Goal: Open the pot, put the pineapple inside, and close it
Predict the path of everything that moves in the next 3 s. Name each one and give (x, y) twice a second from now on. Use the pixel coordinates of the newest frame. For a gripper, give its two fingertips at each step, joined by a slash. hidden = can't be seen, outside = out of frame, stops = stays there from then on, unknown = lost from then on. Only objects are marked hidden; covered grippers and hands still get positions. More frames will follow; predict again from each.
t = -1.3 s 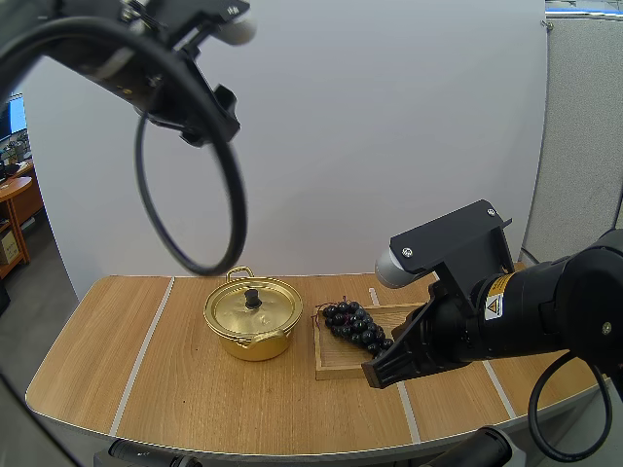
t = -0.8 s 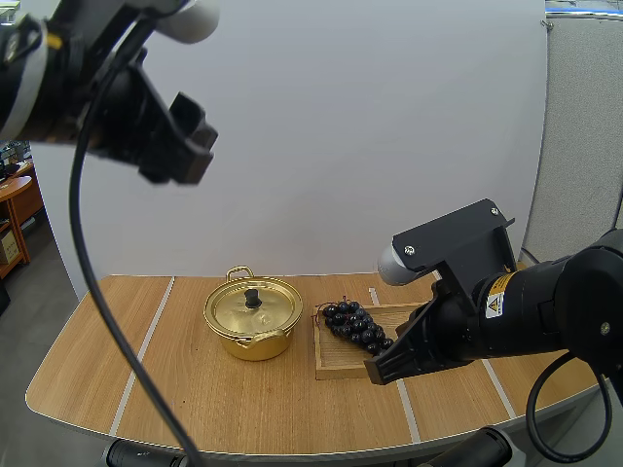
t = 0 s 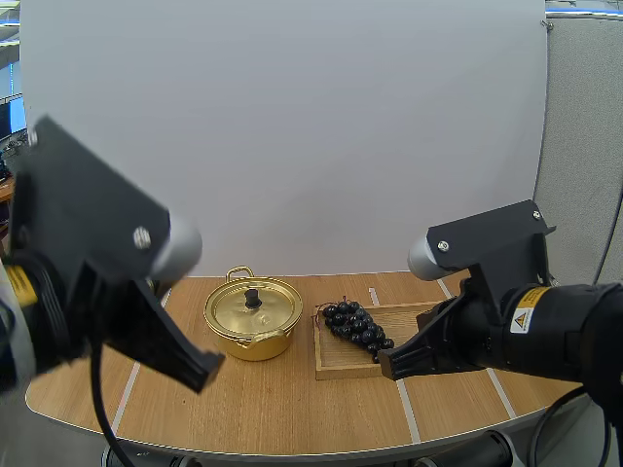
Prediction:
left gripper: (153, 287)/(213, 370) (141, 280)/(226, 354) (148, 243)/(223, 314) (167, 265)/(226, 329) (177, 309)/(237, 362) (181, 324)/(242, 375) (182, 328)/(244, 378)
right gripper: (385, 364)/(423, 321) (384, 325)/(426, 272) (372, 329)/(428, 278) (361, 367)/(424, 315) (362, 385)/(428, 333) (365, 385)/(432, 335) (364, 386)/(432, 336)

